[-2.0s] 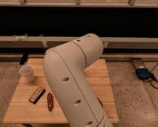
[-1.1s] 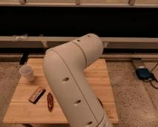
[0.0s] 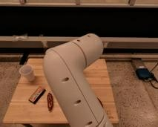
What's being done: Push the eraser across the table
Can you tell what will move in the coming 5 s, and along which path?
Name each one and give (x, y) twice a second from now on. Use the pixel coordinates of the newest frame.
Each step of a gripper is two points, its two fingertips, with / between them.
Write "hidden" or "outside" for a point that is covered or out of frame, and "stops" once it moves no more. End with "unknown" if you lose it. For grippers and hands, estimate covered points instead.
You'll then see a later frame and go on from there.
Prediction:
robot gripper: (60, 77)/(70, 77) (56, 79)/(64, 79) (46, 88)/(52, 88) (38, 92)/(44, 92) (31, 95)/(36, 96) (26, 98)/(30, 99) (22, 102)/(26, 104) (23, 103)/(26, 105) (24, 104)/(28, 106) (26, 103)/(30, 105) (28, 101)/(32, 103)

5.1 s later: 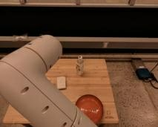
robot gripper: (29, 100)/(33, 102) (29, 99)/(32, 101) (29, 99)/(33, 101) (29, 99)/(33, 101) (31, 98)/(34, 100) (33, 95)/(37, 97) (36, 92)/(39, 94) (38, 90)/(42, 92) (41, 87)/(44, 89) (44, 84)/(47, 86) (47, 80)/(50, 82)

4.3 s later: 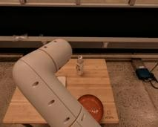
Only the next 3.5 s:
black eraser with orange label: hidden hidden hidden (56, 74) (59, 71) (59, 70) stops
robot gripper: (42, 85)/(46, 87) (45, 82)/(49, 84) (49, 78)/(52, 80) (52, 75)/(55, 77) (54, 73)/(58, 75) (57, 72)/(61, 74) (60, 71)/(64, 73) (62, 71)/(66, 73)

